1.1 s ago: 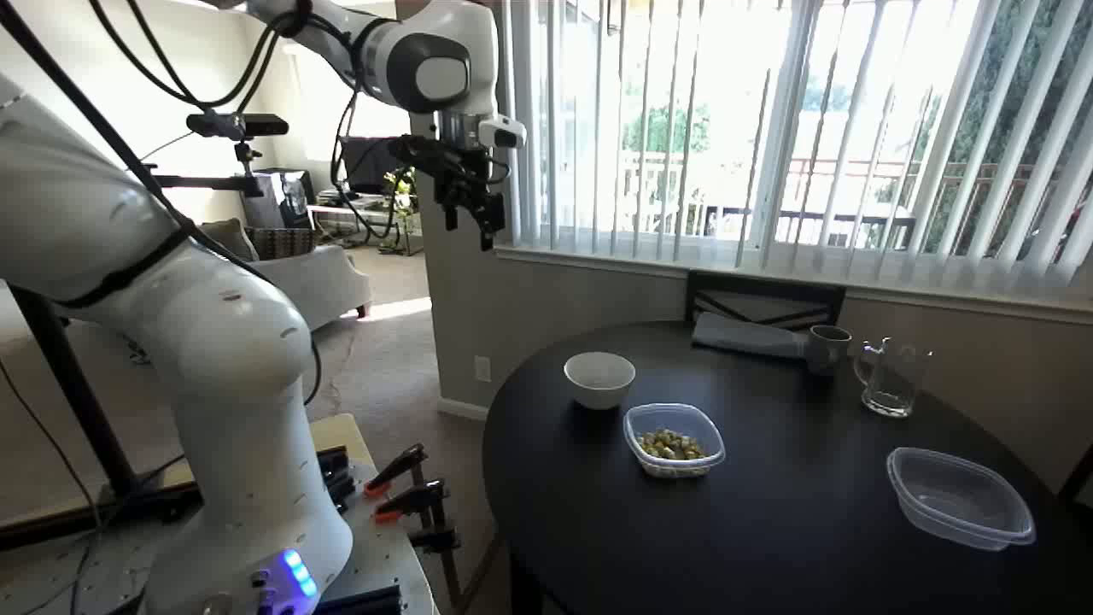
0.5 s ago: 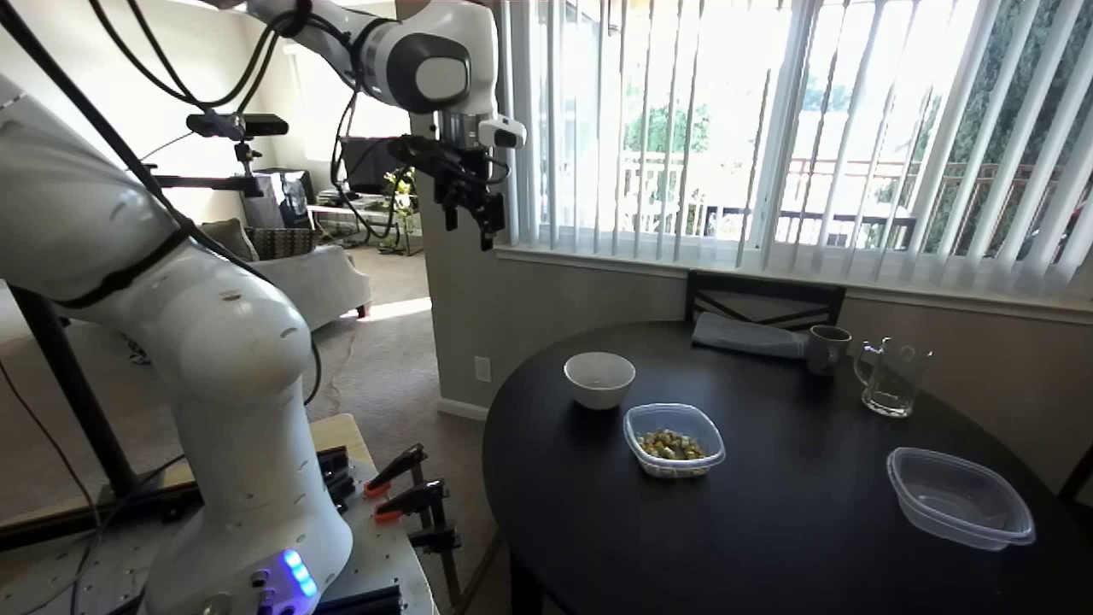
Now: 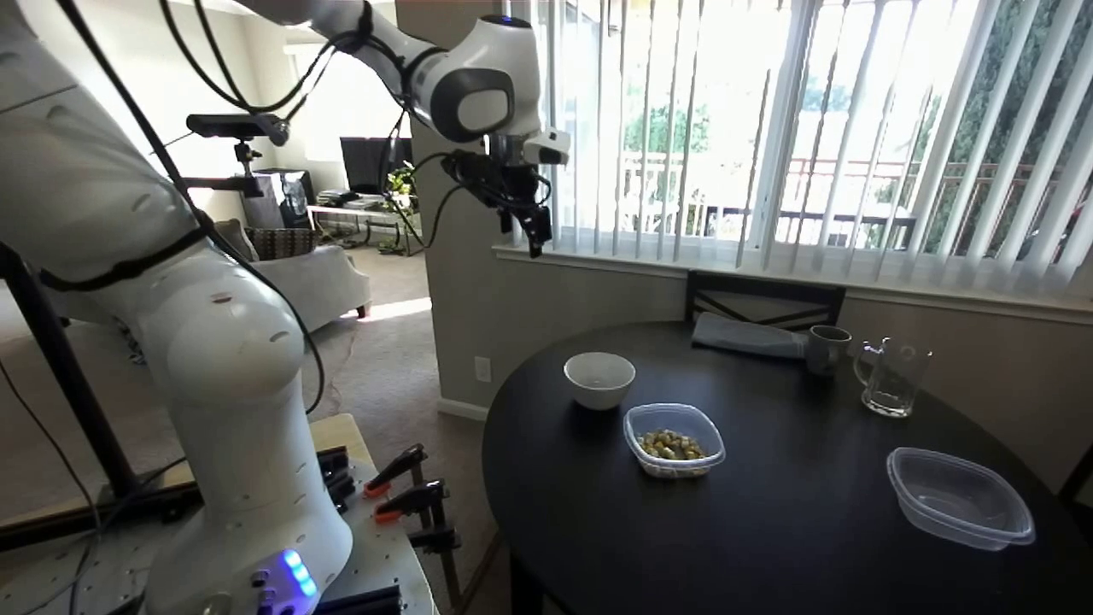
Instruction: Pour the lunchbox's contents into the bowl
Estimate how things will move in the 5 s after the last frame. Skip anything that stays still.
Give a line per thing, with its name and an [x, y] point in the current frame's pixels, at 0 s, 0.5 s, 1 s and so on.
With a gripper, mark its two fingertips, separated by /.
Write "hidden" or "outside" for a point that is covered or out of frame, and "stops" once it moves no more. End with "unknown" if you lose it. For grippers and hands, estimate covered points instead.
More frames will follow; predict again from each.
gripper: [534, 257]/[508, 234] [577, 315]/[564, 286] [602, 329]/[596, 300] [591, 331]/[585, 303] [612, 337]/[612, 308] [669, 363]/[675, 336] [674, 378]/[683, 358] [669, 396]/[678, 380] [670, 422]/[675, 406] [669, 418]/[671, 411] [669, 414]/[669, 412]

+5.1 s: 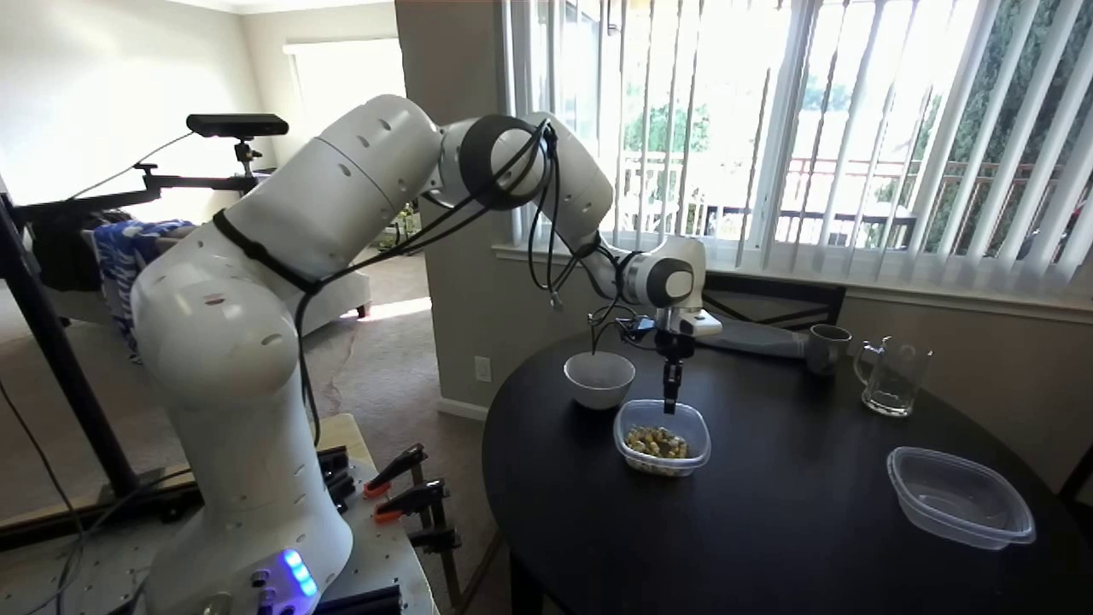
clear plastic lunchbox: [661, 437] [655, 417] [648, 394] [622, 379] [597, 359] [602, 335] [611, 321] stops
pile of yellowish nuts: [658, 446] [650, 427] [646, 407] [620, 392] [595, 372] [601, 346] [610, 333] [611, 330] [612, 333] [610, 344] [607, 348]
gripper: [669, 414]/[669, 412] [670, 395]/[670, 394] [675, 360]/[677, 359] [636, 355]/[638, 354] [612, 332]/[613, 330] [614, 305]/[615, 303] [620, 290]/[621, 287] [619, 277]/[620, 275] [628, 284]/[629, 281] stops

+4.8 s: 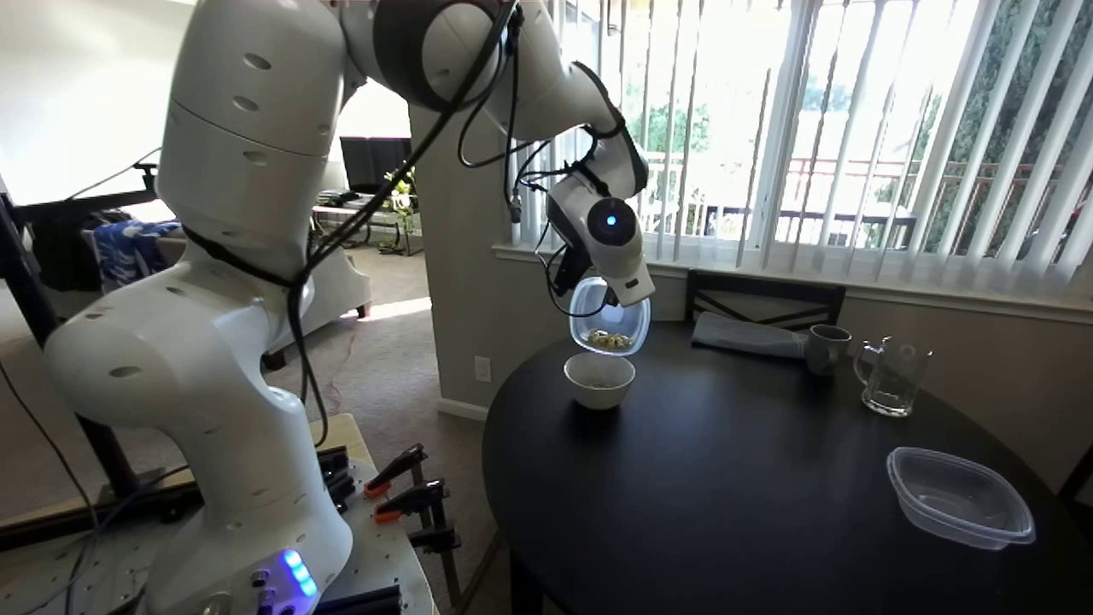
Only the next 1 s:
pile of yellowish nuts: [606, 349] [608, 349] [603, 384]

